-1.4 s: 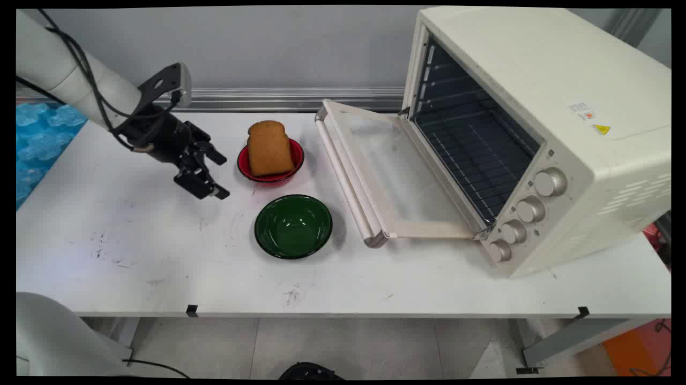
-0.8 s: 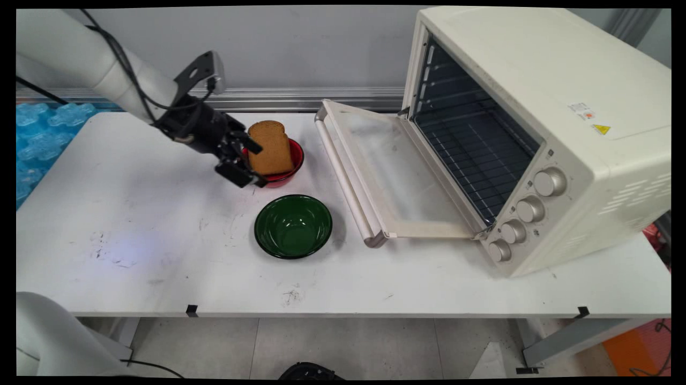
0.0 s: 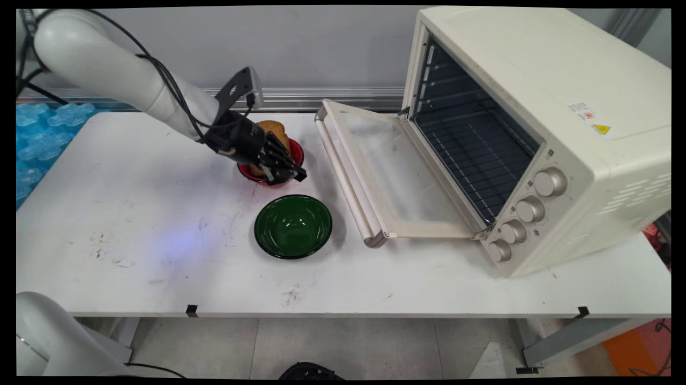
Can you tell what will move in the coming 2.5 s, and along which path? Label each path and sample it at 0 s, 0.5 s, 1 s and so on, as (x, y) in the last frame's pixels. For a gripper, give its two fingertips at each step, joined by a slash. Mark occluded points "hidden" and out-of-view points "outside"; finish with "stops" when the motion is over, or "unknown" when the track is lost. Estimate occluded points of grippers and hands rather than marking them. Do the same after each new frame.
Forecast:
glass toaster oven door: (391, 174) (391, 174) (391, 174) (392, 174) (397, 166) (402, 159)
black robot gripper: (300, 179)/(304, 173) (315, 181)/(319, 175) (326, 180)/(329, 174) (334, 178)/(336, 172) (342, 165)/(344, 159) (350, 152)/(352, 147)

